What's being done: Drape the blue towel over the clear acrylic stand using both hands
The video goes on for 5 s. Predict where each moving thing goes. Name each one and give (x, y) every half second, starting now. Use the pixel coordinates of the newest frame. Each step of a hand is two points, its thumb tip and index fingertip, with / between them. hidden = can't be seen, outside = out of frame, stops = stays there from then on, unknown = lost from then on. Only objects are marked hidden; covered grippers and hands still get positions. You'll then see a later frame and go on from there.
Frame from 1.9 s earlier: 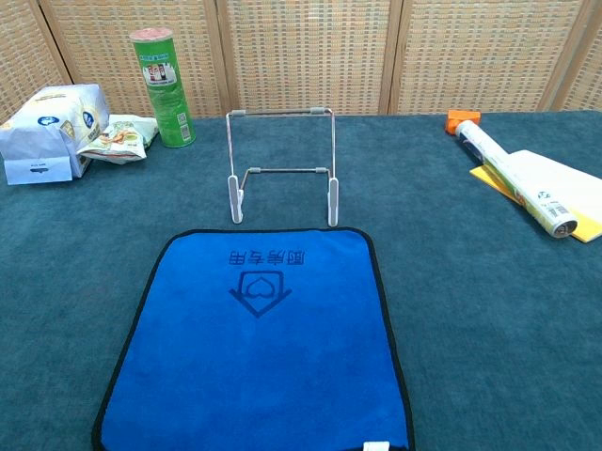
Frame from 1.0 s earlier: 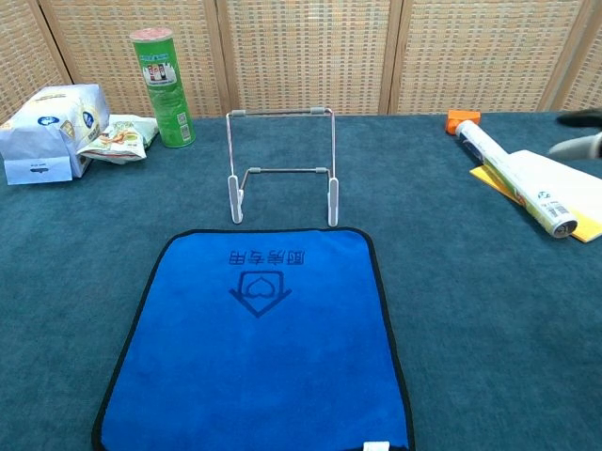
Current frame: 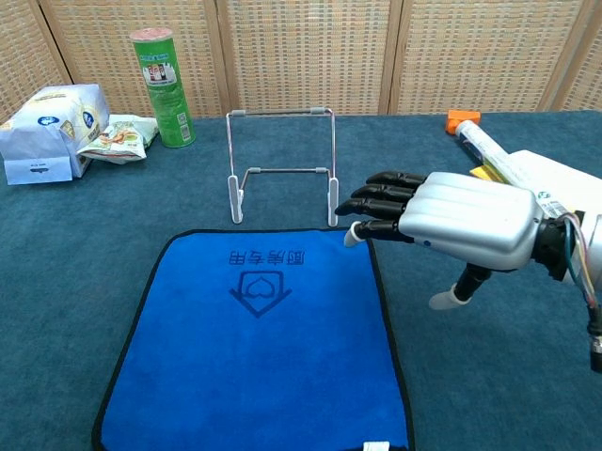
left robot hand: outside outside outside outside outside outside (0, 268)/(48, 205) (64, 293)/(126, 248) (110, 306)/(174, 269) (134, 319)/(197, 281) (146, 323)/(203, 294)
right robot hand: (431, 303)/(347, 244) (405, 316)/(323, 262) (395, 320)/(312, 269) (385, 319)/(301, 269) (365, 312)/(301, 279) (355, 304)/(325, 294) (352, 299)/(330, 293) (352, 292)/(329, 288) (351, 292)/(328, 287) (352, 290)/(329, 284) (355, 287)/(333, 281)

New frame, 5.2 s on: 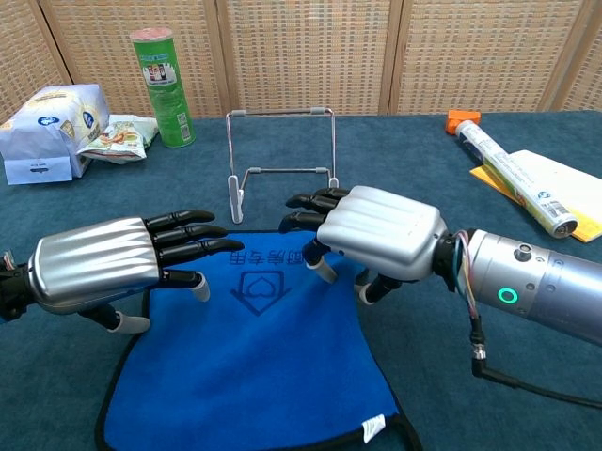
blue towel: (258, 335) (261, 334) (262, 332) (262, 315) (265, 275) (275, 228) (278, 186) (277, 136) (275, 83) (279, 56) (281, 54)
left robot hand: (149, 324)/(204, 299) (172, 303)/(200, 301) (173, 299)/(186, 302) (169, 265)/(185, 268) (172, 209)/(192, 208) (186, 165)/(208, 162) (204, 117)/(224, 112) (220, 65)/(238, 58) (230, 8)/(244, 4) (217, 0)/(230, 0) (211, 0)/(222, 0)
right robot hand: (357, 286)/(334, 280) (358, 284)/(336, 277) (361, 282)/(338, 276) (362, 262)/(337, 251) (361, 215)/(335, 199) (363, 165)/(339, 147) (356, 121)/(336, 103) (340, 64)/(324, 49) (329, 11)/(316, 3) (341, 0)/(328, 0) (357, 0)/(344, 0)

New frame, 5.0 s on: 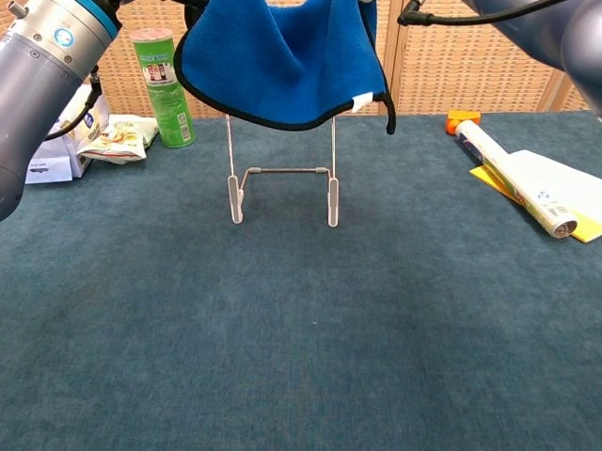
blue towel: (281, 54) (276, 83) (271, 110) (275, 128) (282, 138) (285, 146) (279, 152) (279, 155) stops
left robot hand: (211, 0)/(221, 0) (197, 31)/(209, 20) (183, 70)/(198, 53) (184, 95)/(198, 78) (189, 107)/(202, 92) (192, 119)/(203, 103) (189, 121)/(209, 69) (187, 133)/(200, 52) (166, 134)/(172, 41) (126, 129)/(128, 26) (73, 141)/(70, 21)
right robot hand: (358, 0)/(345, 0) (364, 35)/(354, 25) (366, 74)/(357, 61) (371, 92)/(361, 80) (380, 102)/(370, 90) (387, 111)/(376, 98) (382, 113)/(369, 76) (386, 125)/(371, 63) (405, 130)/(388, 52) (451, 129)/(428, 39) (542, 142)/(508, 30)

